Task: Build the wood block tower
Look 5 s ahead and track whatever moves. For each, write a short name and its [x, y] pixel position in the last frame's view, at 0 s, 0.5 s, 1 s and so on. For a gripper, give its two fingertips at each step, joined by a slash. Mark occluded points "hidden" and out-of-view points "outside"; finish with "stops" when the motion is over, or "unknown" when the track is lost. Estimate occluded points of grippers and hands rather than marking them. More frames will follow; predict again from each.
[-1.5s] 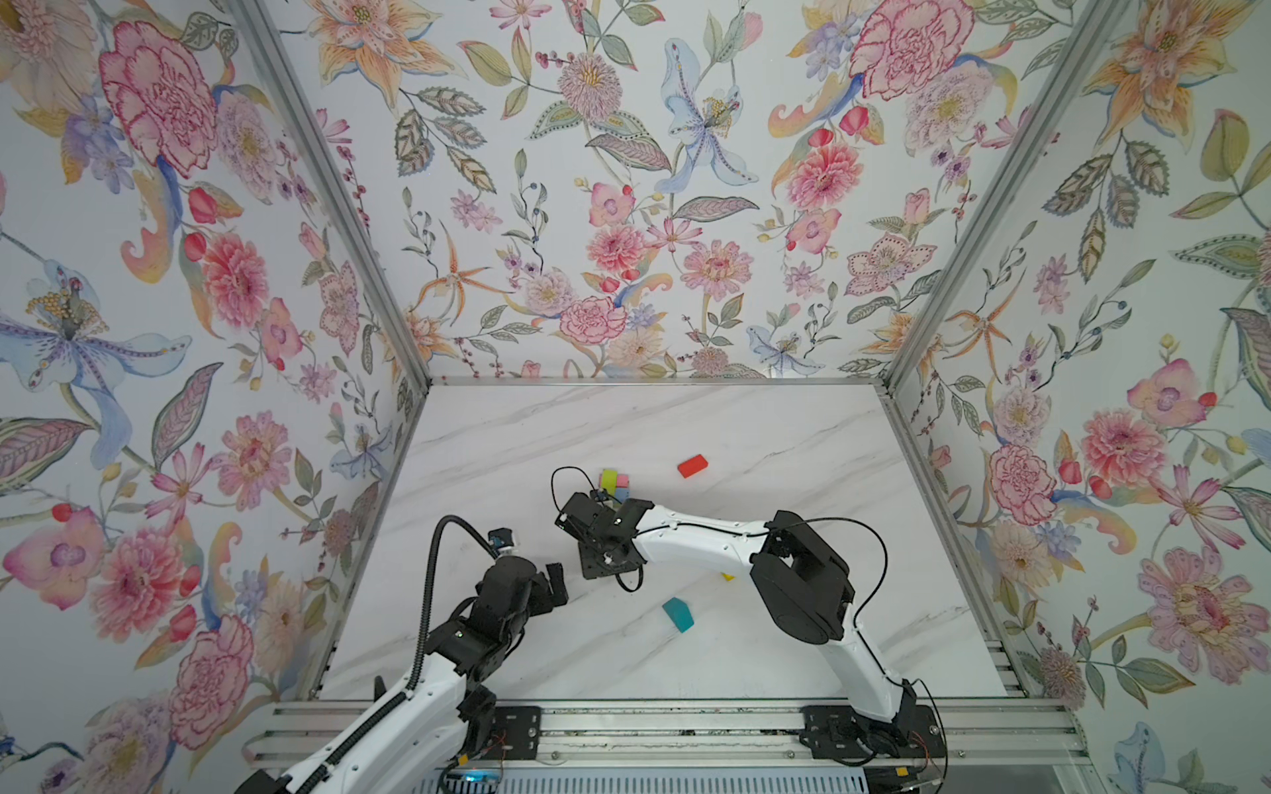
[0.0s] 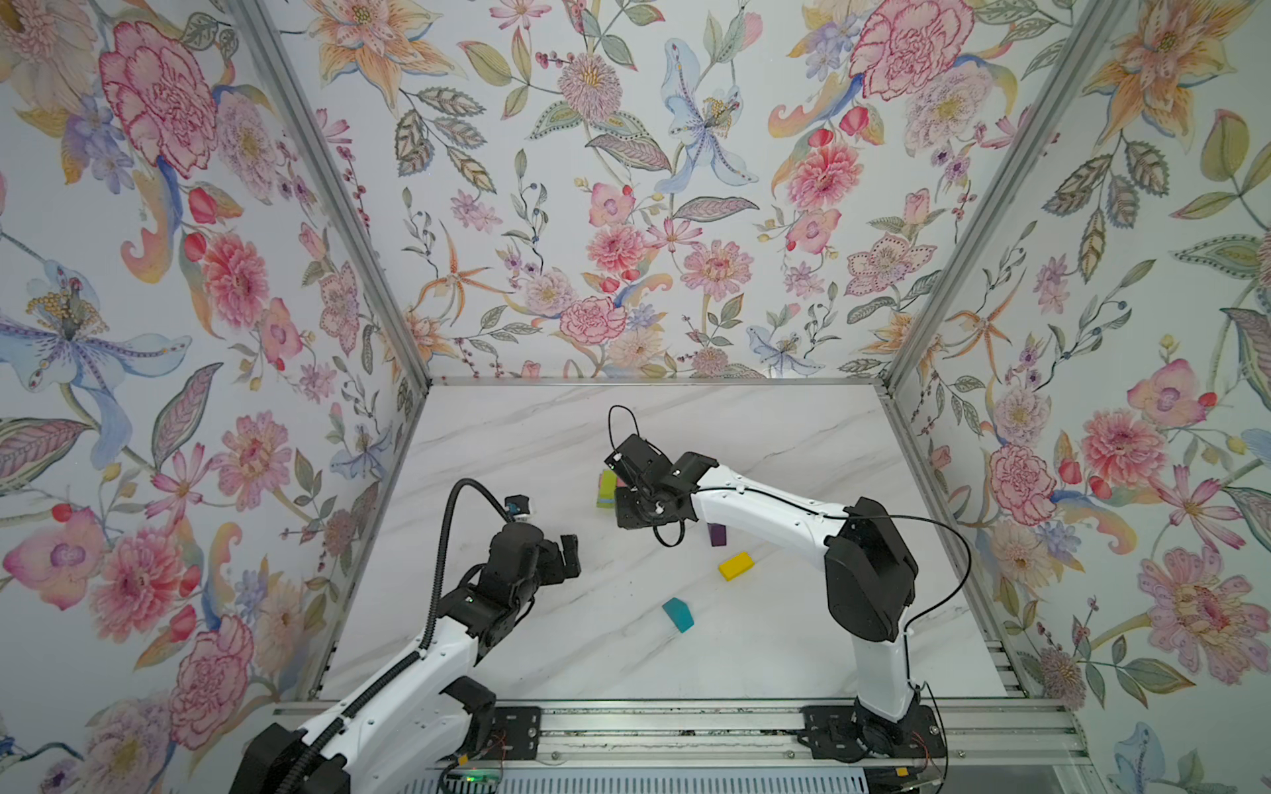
robot's left gripper: [531, 551]/[576, 537] [545, 522]/[591, 511] [546, 519]/[591, 508] stops
robot's right gripper: [624, 513]/[638, 512] [632, 488]/[646, 488] [620, 485]/[633, 485] stops

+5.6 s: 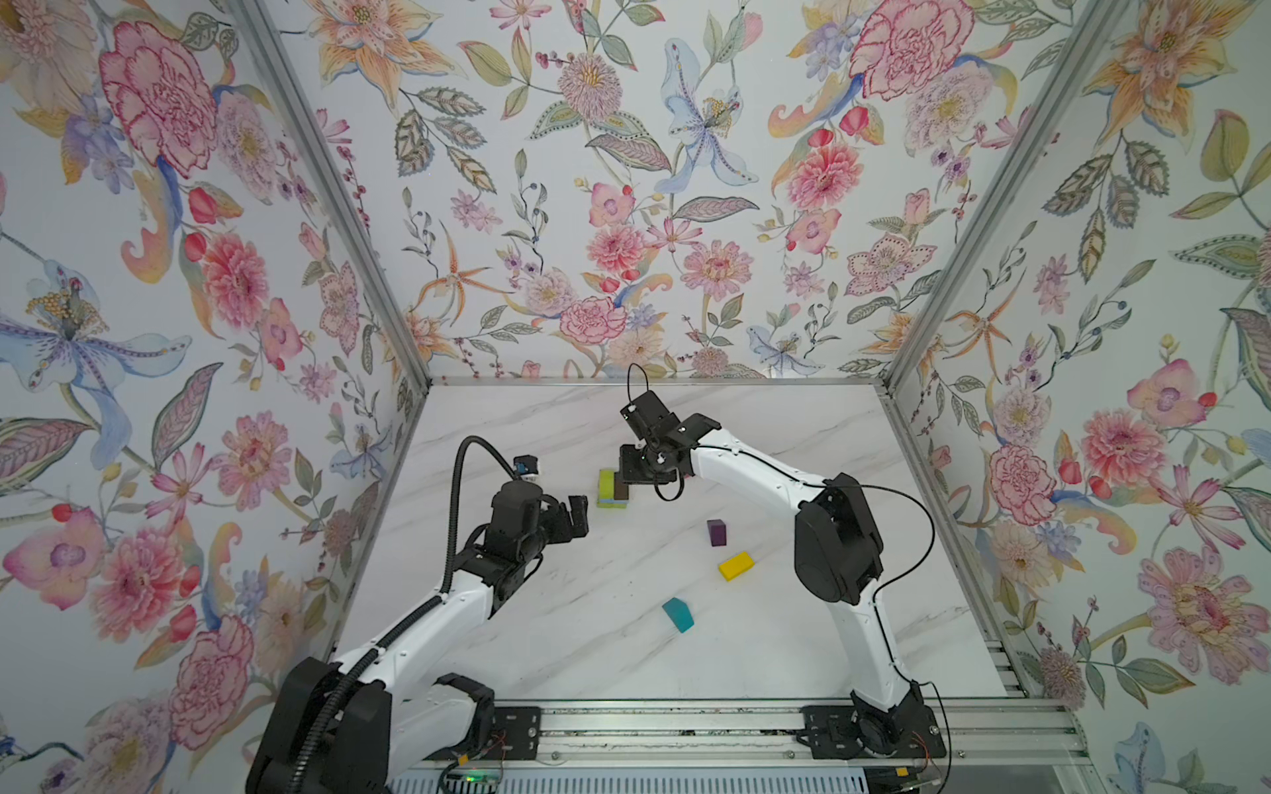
robot's left gripper: [544, 511]/[586, 498] [573, 516]/[617, 511] [619, 518]/[666, 520] [643, 520]/[692, 525] [643, 513]/[693, 521] [654, 509]/[704, 519] [671, 483]/[715, 496] [671, 461]/[710, 474] [669, 457]/[706, 465] [672, 465]/[714, 462] [678, 460]/[718, 451]
robot's right gripper: [620, 473]/[640, 474] [652, 500]/[694, 499] [694, 522]/[744, 522] [721, 530]/[771, 532] [739, 527]/[789, 533] [754, 523]/[803, 533] [756, 523]/[805, 533] [760, 522]/[808, 532] [766, 520]/[814, 531] [769, 518]/[816, 529] [778, 515]/[825, 527]

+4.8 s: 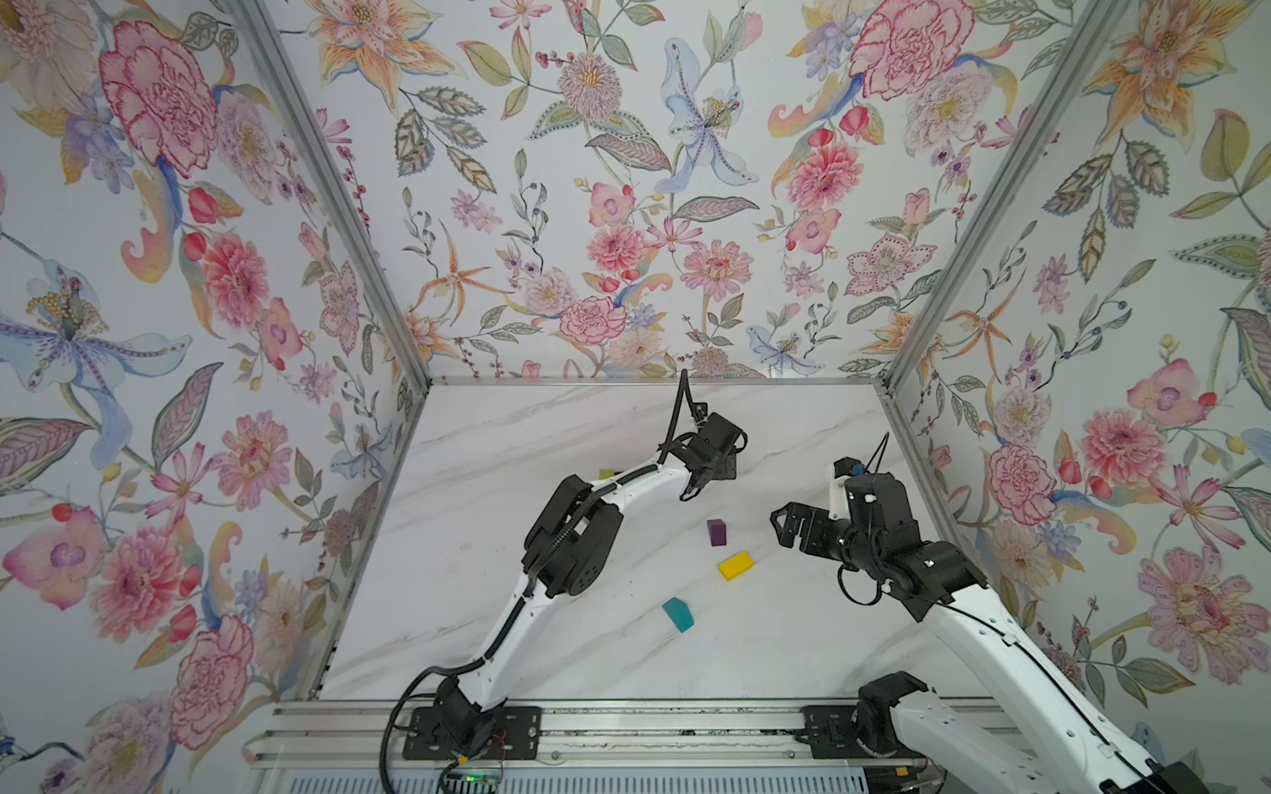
robot's left gripper: [681, 461]/[723, 454] [675, 463]/[715, 452] [678, 466]/[713, 455] [679, 467]/[710, 457] [675, 468]/[703, 460] [665, 471]/[694, 464] [668, 479]/[700, 478] [665, 484]/[701, 485] [663, 493]/[699, 489] [674, 491]/[710, 483] [673, 487]/[706, 479]

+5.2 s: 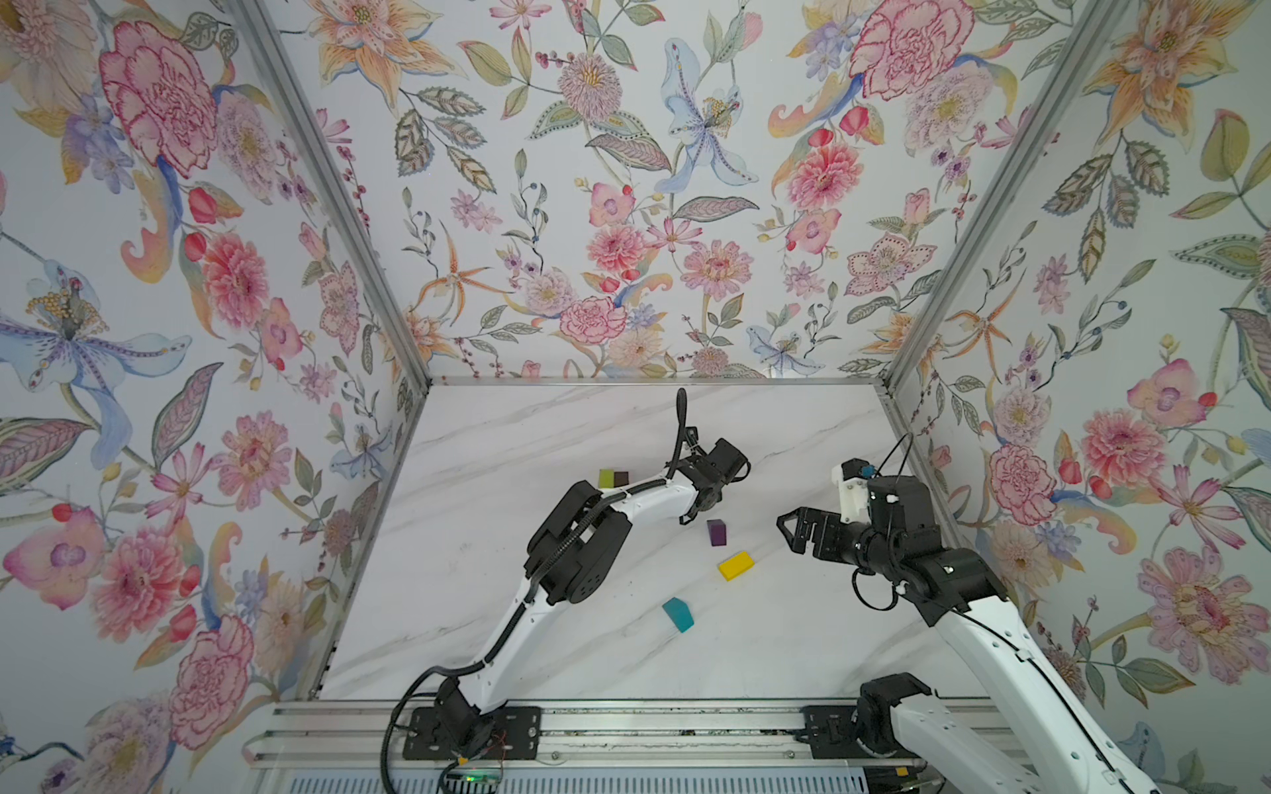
robot's left gripper: [672, 487]/[704, 479] [671, 484]/[701, 478] [675, 482]/[701, 477] [663, 487]/[689, 484] [645, 471]/[675, 467] [606, 480]/[634, 476] stops
robot's right gripper: [779, 521]/[825, 530] [778, 521]/[823, 530] [778, 521]/[824, 530] [778, 521]/[824, 530] [770, 526]/[814, 534] [743, 533]/[789, 536] stops

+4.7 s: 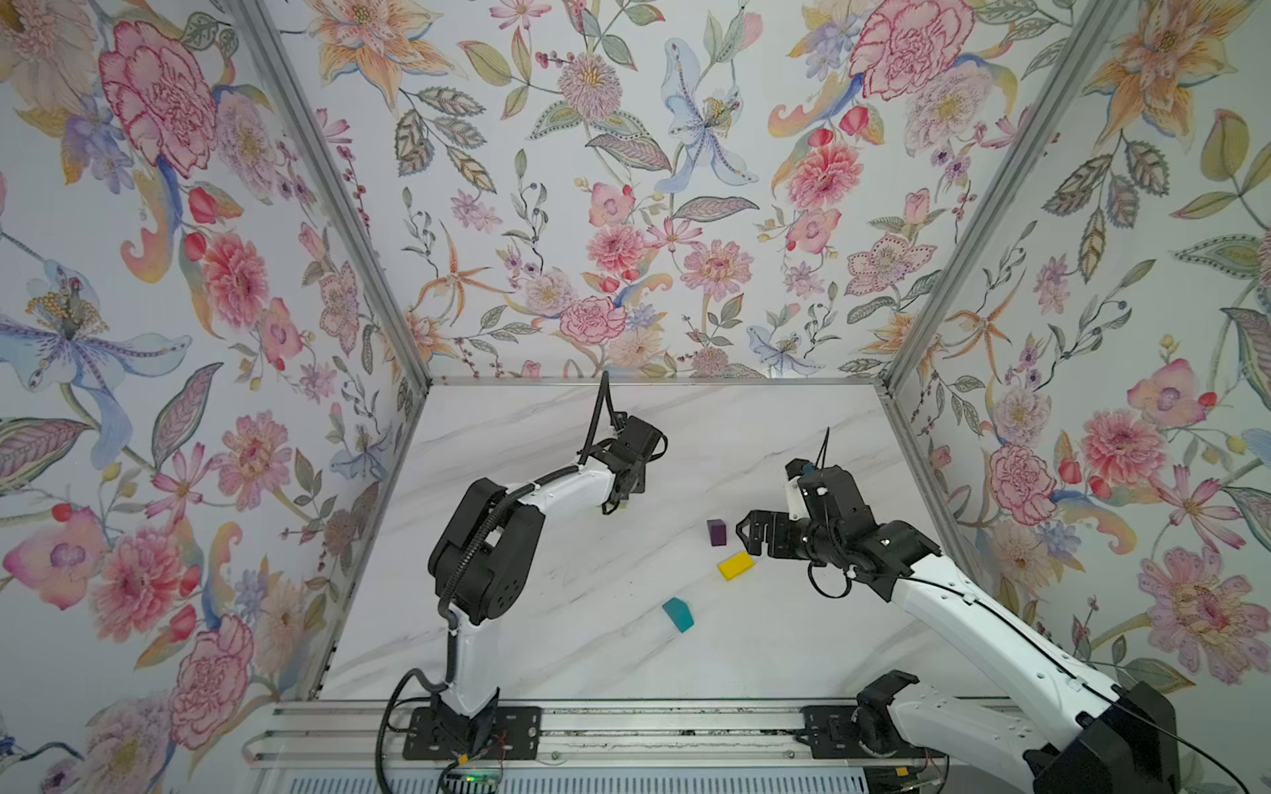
robot's left gripper: [603, 476]/[630, 472] [603, 477]/[631, 473] [600, 477]/[631, 472] [601, 466]/[634, 460] [589, 453]/[625, 446] [553, 506]/[591, 498] [594, 547]/[633, 544] [602, 540]/[641, 536] [571, 548]/[613, 540] stops
robot's right gripper: [737, 529]/[785, 533] [738, 528]/[785, 533] [739, 528]/[786, 532] [738, 529]/[785, 533] [732, 526]/[779, 531] [714, 518]/[762, 520] [743, 522]/[794, 528] [738, 554]/[786, 562] [693, 574]/[739, 577] [656, 560]/[702, 559] [718, 552]/[766, 559]

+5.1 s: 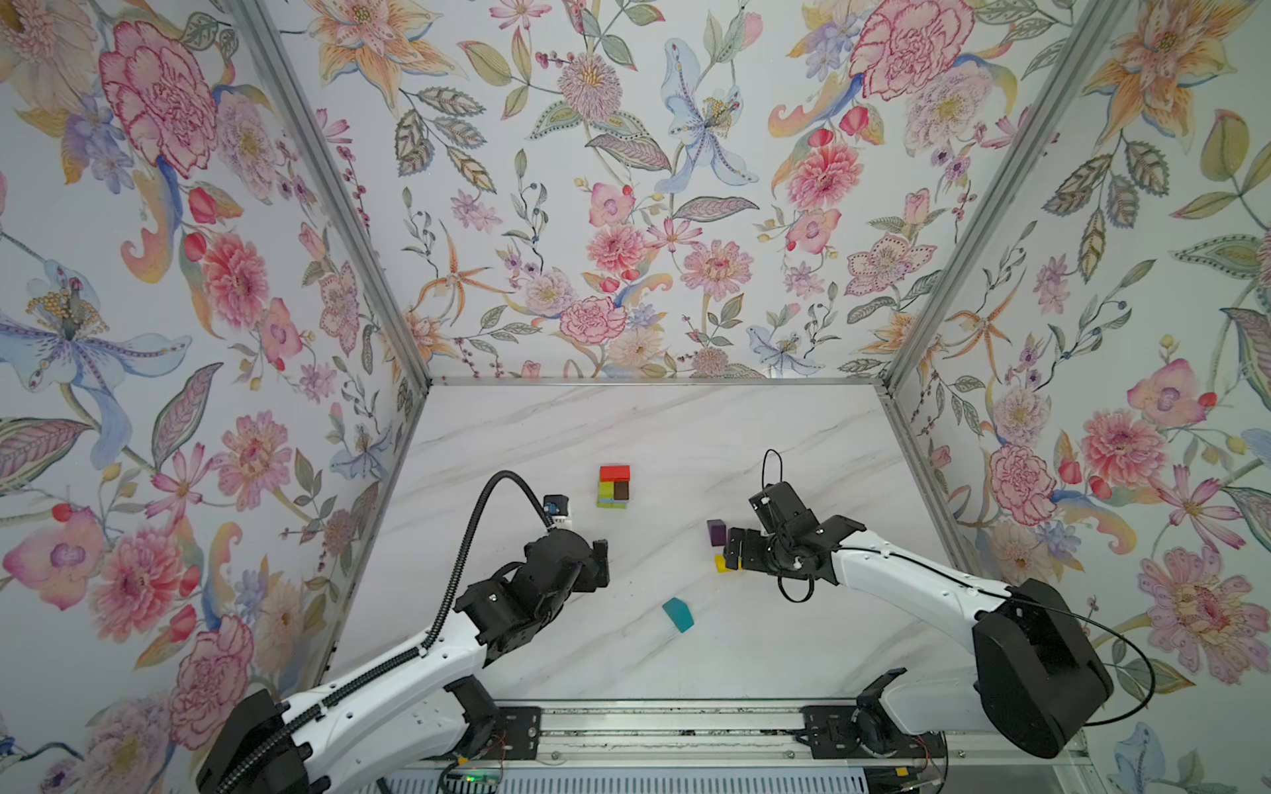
yellow block: [733, 564] hidden hidden [697, 554] [697, 554] hidden hidden hidden hidden hidden hidden
robot's left gripper: [564, 550]/[607, 544] [569, 551]/[611, 544] [569, 551]/[611, 545] [584, 559]/[626, 559] [646, 547]/[686, 561] [678, 549]/[716, 569] [681, 552]/[717, 573] [690, 550]/[716, 566] [679, 547]/[705, 560] [636, 502]/[669, 508] [580, 497]/[611, 494]
robot's right gripper: [725, 553]/[773, 561] [714, 556]/[760, 563] [667, 572]/[712, 570] [711, 543]/[757, 548] [758, 544]/[805, 558] [762, 545]/[806, 559] [764, 544]/[808, 558] [766, 546]/[809, 561] [766, 547]/[810, 562] [758, 548]/[801, 560] [748, 532]/[792, 542]

